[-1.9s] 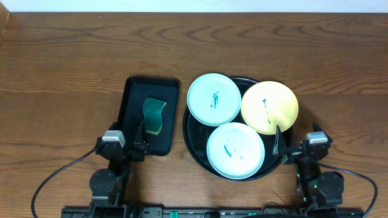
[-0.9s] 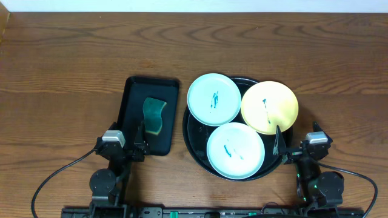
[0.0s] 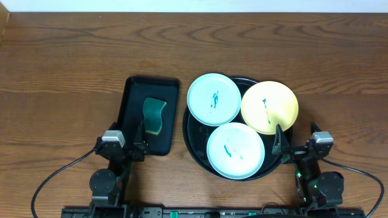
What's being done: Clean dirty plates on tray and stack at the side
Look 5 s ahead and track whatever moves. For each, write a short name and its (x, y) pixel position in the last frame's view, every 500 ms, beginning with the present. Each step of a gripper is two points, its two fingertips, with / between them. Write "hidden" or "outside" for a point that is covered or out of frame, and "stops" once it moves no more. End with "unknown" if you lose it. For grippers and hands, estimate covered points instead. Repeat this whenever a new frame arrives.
green and yellow sponge: (153, 116) (153, 116) (153, 116) (153, 116) (153, 116) (153, 116) (153, 116) (153, 116) (154, 116) (154, 117) (149, 107)
robot's left gripper: (120, 119)/(146, 122) (124, 126)/(149, 127) (121, 118)/(147, 117) (122, 116)/(148, 113) (131, 96)/(153, 96) (147, 102)/(163, 103) (149, 107)/(164, 107) (152, 106)/(167, 108) (151, 107)/(166, 108) (158, 108)/(160, 108) (153, 96)/(154, 96)
robot's right gripper: (279, 125)/(310, 124) (275, 127)/(304, 126) (272, 126)/(303, 125) (270, 123)/(299, 123) (267, 123)/(296, 123) stops

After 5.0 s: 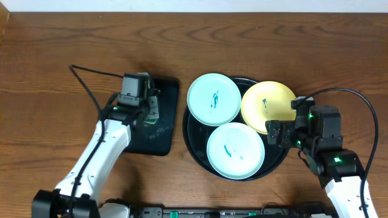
green and yellow sponge: (149, 107) (152, 117) (153, 116) (154, 107) (155, 109) (156, 111) (155, 112) (155, 112) (154, 112) (151, 109) (157, 116)
robot's left gripper: (153, 96)/(154, 96) (157, 110)/(159, 110) (157, 107)/(159, 107) (156, 98)/(157, 98) (155, 101)/(156, 101) (155, 101)/(156, 102) (155, 103)/(156, 103) (155, 103)/(156, 103) (154, 103)/(155, 103) (149, 98)/(150, 98) (159, 107)/(161, 107)
robot's right gripper: (267, 123)/(296, 123) (267, 123)/(296, 123) (263, 130)/(290, 131) (259, 139)/(281, 139) (255, 139)/(275, 139) (255, 139)/(270, 139) (255, 141)/(260, 141) stops

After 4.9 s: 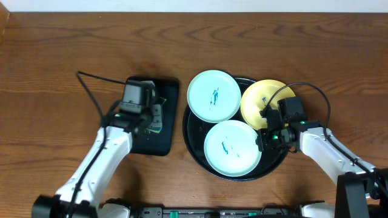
green and yellow sponge: (154, 114) (169, 122) (174, 116) (180, 110) (219, 131) (234, 139) (228, 135) (229, 138) (226, 140) (210, 127) (172, 112)
robot's left gripper: (158, 104)/(160, 104) (173, 114)/(175, 114) (179, 110)/(181, 110) (184, 104)/(186, 104) (230, 119)/(232, 119) (248, 147)/(249, 147) (227, 134)/(229, 135) (233, 127)/(234, 128) (231, 139)/(232, 140) (218, 124)/(220, 124) (175, 102)/(177, 102)

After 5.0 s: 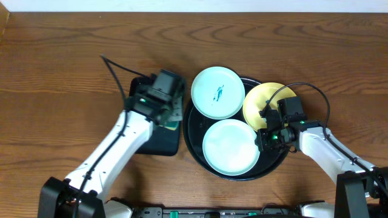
green and yellow sponge: (172, 112) (159, 114) (160, 117) (161, 115) stops
light blue plate: (231, 147) (231, 147) (231, 147) (231, 147) (230, 148) (228, 148) (236, 135) (230, 122) (243, 113) (261, 104) (280, 96)
robot's left gripper: (175, 102)/(177, 102) (163, 103)/(165, 103) (161, 109)/(171, 108) (157, 103)/(172, 102) (154, 115)/(170, 113) stops
robot's right gripper: (256, 143)/(257, 143) (257, 143)/(257, 143) (257, 143)/(257, 143) (257, 142)/(257, 142) (256, 143)/(256, 143) (252, 143)/(252, 143) (263, 129)/(263, 129) (256, 112)/(256, 112) (248, 102)/(248, 102) (261, 99)/(261, 99) (301, 103)/(301, 103)

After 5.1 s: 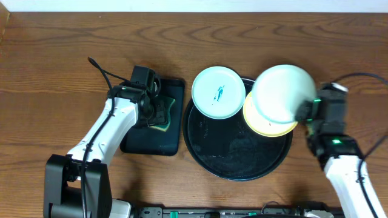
light blue plate: (284, 94) (334, 107) (327, 110) stops
yellow plate: (272, 110) (272, 110) (272, 110) (271, 109) (270, 109) (268, 110) (246, 132) (239, 141) stops
robot's left gripper: (154, 113)/(171, 111) (154, 112)/(171, 111) (154, 112)/(171, 111) (154, 112)/(171, 111) (154, 112)/(171, 111) (154, 112)/(171, 110) (154, 111)/(172, 109) (156, 107)/(173, 105) (159, 104)/(175, 103) (167, 109)/(169, 109) (158, 108)/(172, 108)
robot's right gripper: (313, 104)/(313, 104) (352, 128)/(352, 128) (341, 118)/(346, 128) (294, 103)/(306, 108) (291, 111)/(296, 112) (295, 111)/(295, 111) (270, 129)/(270, 129) (264, 136)/(264, 136) stops

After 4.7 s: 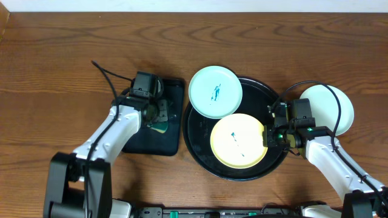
green and yellow sponge: (161, 116) (161, 117) (161, 117) (160, 117) (156, 117) (152, 117) (153, 114) (155, 111) (155, 108) (155, 108) (159, 108)
robot's left gripper: (163, 106)/(169, 106) (158, 107)/(172, 106) (163, 108)/(171, 108) (166, 108)/(167, 108) (161, 103)/(162, 103) (151, 106)/(152, 106) (151, 111)/(151, 111) (150, 103)/(151, 103) (150, 101)/(150, 102) (150, 101)/(150, 102) (156, 99)/(157, 100)

